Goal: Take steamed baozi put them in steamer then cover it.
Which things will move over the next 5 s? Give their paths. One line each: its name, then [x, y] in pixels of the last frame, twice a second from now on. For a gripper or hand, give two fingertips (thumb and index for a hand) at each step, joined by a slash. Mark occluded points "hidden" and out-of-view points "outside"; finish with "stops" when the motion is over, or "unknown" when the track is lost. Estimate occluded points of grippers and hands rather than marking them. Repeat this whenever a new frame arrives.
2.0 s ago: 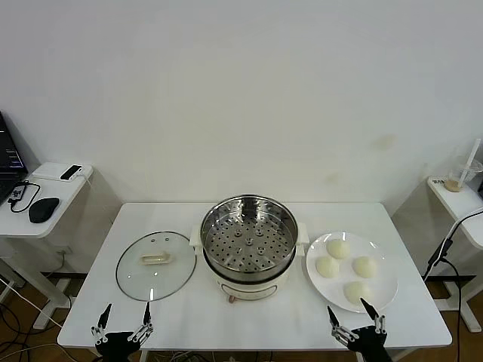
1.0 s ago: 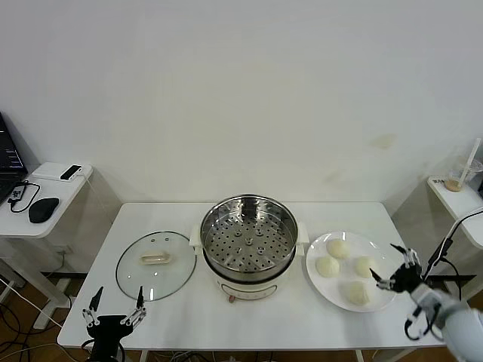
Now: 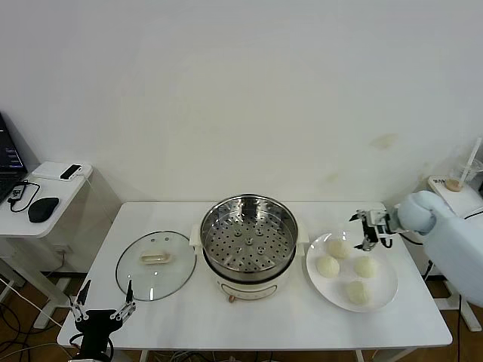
white baozi: [338, 248] [338, 248] [338, 248] [335, 237] [332, 214] [300, 189] [257, 195] [245, 213] [245, 217] stops
human hand: outside outside outside [18, 207]/[31, 208] [24, 207]/[39, 200] [26, 207]/[43, 198] stops
robot's left gripper: [90, 282]/[130, 282] [86, 281]/[126, 281] [83, 281]/[124, 281] [84, 280]/[125, 280] [88, 277]/[128, 278] [85, 276]/[125, 277] [84, 277]/[123, 279] [82, 280]/[120, 281] [81, 278]/[120, 279] [82, 272]/[122, 274] [79, 264]/[118, 265]
robot's right gripper: [345, 230]/[350, 254] [339, 236]/[345, 260] [336, 240]/[341, 257] [339, 234]/[343, 250] [329, 197]/[334, 215] [277, 171]/[284, 190] [243, 198]/[255, 213] [238, 211]/[254, 220] [238, 208]/[260, 221] [256, 188]/[274, 210] [316, 205]/[327, 233]

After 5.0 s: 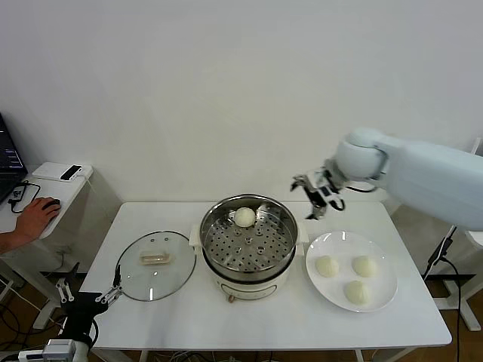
white baozi: [328, 266] [328, 266] [328, 266] [328, 266] [331, 258] [336, 245] [330, 230] [284, 211] [245, 217] [226, 231] [222, 236]
robot's left gripper: [79, 264]/[118, 265] [72, 262]/[112, 263] [65, 264]/[105, 265] [64, 263]/[105, 264] [64, 264]/[104, 265] [64, 261]/[105, 262] [67, 258]/[108, 259] [64, 258]/[105, 259] [59, 258]/[101, 258] stops
robot's right gripper: [316, 205]/[327, 233] [341, 236]/[349, 264] [338, 248]/[345, 275] [327, 254]/[333, 279] [325, 258]/[329, 277] [335, 245]/[338, 262] [328, 203]/[330, 222] [271, 195]/[274, 214] [235, 215]/[237, 234] [223, 225]/[225, 243] [230, 215]/[233, 242]

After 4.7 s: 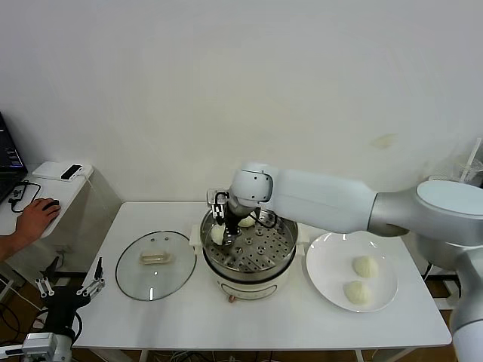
white baozi: [357, 293] [357, 293] [357, 293] [357, 293] [357, 293] [357, 293] [357, 293] [358, 291] [353, 256] [336, 222] [282, 207]
robot's left gripper: [58, 258]/[100, 258] [58, 258]/[100, 258] [67, 258]/[108, 259] [75, 260]/[116, 261] [77, 261]/[118, 262] [75, 262]/[115, 263] [74, 262]/[115, 262] [75, 262]/[115, 263] [76, 259]/[117, 260] [74, 258]/[115, 259] [63, 262]/[105, 263]
robot's right gripper: [223, 223]/[225, 246] [245, 206]/[250, 233] [313, 210]/[323, 238] [357, 246]/[368, 275] [364, 271]/[376, 301] [362, 277]/[372, 306] [358, 281]/[366, 306] [359, 280]/[365, 300] [358, 249]/[363, 268] [327, 198]/[332, 219] [268, 202]/[276, 222]

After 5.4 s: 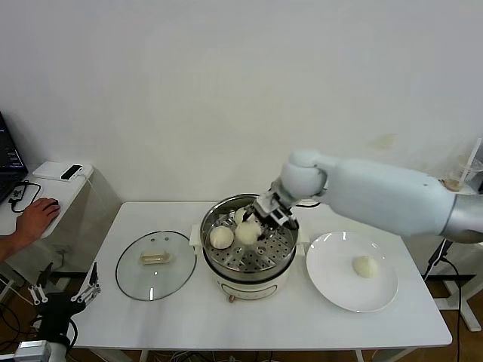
white baozi: [248, 232] [248, 250] [253, 258] stops
white baozi: [365, 266] [365, 266] [365, 266] [365, 266] [365, 266] [365, 266] [365, 266] [365, 266] [365, 266] [365, 266] [368, 253]
human hand: [26, 207]/[44, 198] [26, 207]/[44, 197] [26, 207]/[45, 198] [26, 207]/[44, 197] [26, 207]/[44, 197] [26, 207]/[45, 196] [24, 208]/[42, 196] [21, 208]/[39, 195] outside [53, 173]/[57, 166] [18, 198]/[17, 189]
robot's left gripper: [51, 264]/[94, 263] [47, 267]/[91, 265] [47, 266]/[91, 264] [46, 263]/[90, 261] [58, 256]/[100, 257] [69, 254]/[109, 255] [70, 257]/[110, 258] [68, 259]/[108, 259] [66, 258]/[107, 259] stops
robot's right gripper: [241, 230]/[255, 247] [243, 245]/[261, 256] [244, 251]/[266, 262] [247, 227]/[272, 244] [290, 200]/[305, 227] [349, 220]/[357, 249] [373, 243]/[378, 270] [375, 252]/[379, 278] [368, 254]/[371, 279] [365, 257]/[367, 276] [366, 240]/[368, 259]

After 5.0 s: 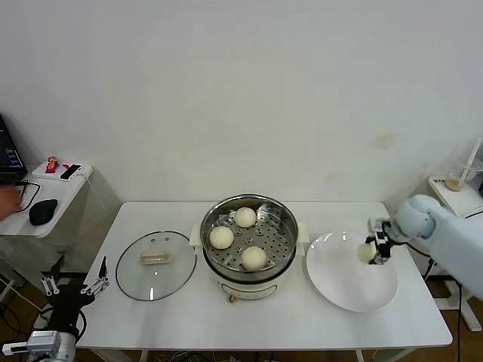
white baozi: [368, 253] [337, 207] [283, 204] [267, 219] [267, 229] stops
robot's left gripper: [63, 257]/[104, 257] [68, 257]/[108, 258] [69, 257]/[109, 257] [70, 256]/[110, 256] [70, 257]/[110, 257] [70, 256]/[110, 257] [76, 257]/[116, 257] [88, 263]/[126, 263] [97, 263]/[131, 272] [131, 259]/[145, 278] [144, 249]/[151, 267]
robot's right gripper: [366, 240]/[368, 259] [330, 195]/[332, 216] [280, 197]/[281, 218] [270, 213]/[270, 233] [269, 222]/[270, 242] [273, 213]/[273, 240] [272, 188]/[267, 216] [286, 160]/[263, 184] [384, 213]/[352, 218] [429, 257]/[392, 256] [431, 276]/[393, 274]

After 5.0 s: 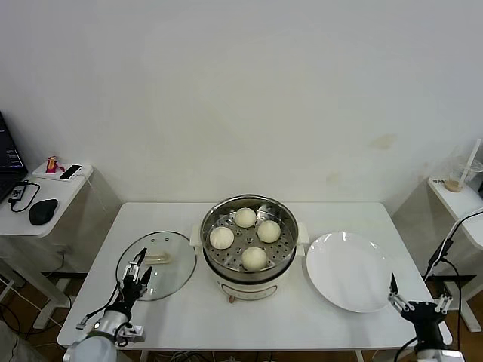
glass lid with cream handle: [155, 265] [155, 265] [155, 265] [157, 264] [156, 265] [138, 259] [127, 250] [159, 241] [191, 231] [220, 231] [248, 232]
robot's left gripper: [144, 249]/[151, 267] [150, 240]/[154, 258] [150, 234]/[154, 252] [152, 233]/[155, 245] [153, 241]/[154, 243] [143, 235]/[144, 236] [116, 221]/[116, 223] [141, 203]/[142, 205] [187, 197]/[188, 200] [226, 195]/[227, 197] [247, 199]/[247, 201]
robot's right gripper: [431, 276]/[393, 274] [430, 289]/[392, 286] [429, 293]/[391, 290] [426, 295]/[389, 292] [424, 295]/[387, 293] [415, 288]/[379, 288] [404, 286]/[369, 287] [395, 290]/[360, 292] [380, 291]/[347, 294] [371, 293]/[339, 297] [365, 295]/[334, 300]

